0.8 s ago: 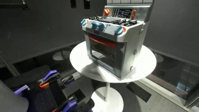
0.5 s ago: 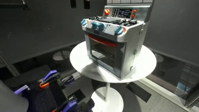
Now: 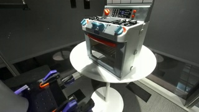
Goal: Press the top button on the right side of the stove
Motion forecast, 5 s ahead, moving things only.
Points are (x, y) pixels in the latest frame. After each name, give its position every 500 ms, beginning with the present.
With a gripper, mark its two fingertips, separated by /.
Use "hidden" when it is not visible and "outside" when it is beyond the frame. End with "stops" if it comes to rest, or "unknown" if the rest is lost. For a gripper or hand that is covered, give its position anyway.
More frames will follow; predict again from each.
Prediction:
black robot gripper: (74, 8)/(87, 9) (74, 8)/(87, 9) (77, 6)/(91, 6) outside outside outside outside (131, 6)/(146, 6) (131, 8)/(147, 8) (132, 11)/(147, 11) (133, 12)/(147, 12)

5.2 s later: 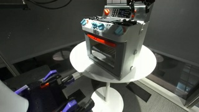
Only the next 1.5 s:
black robot gripper: (133, 12)/(147, 13) (133, 12)/(147, 12) (132, 12)/(147, 12) (125, 8)/(140, 7)

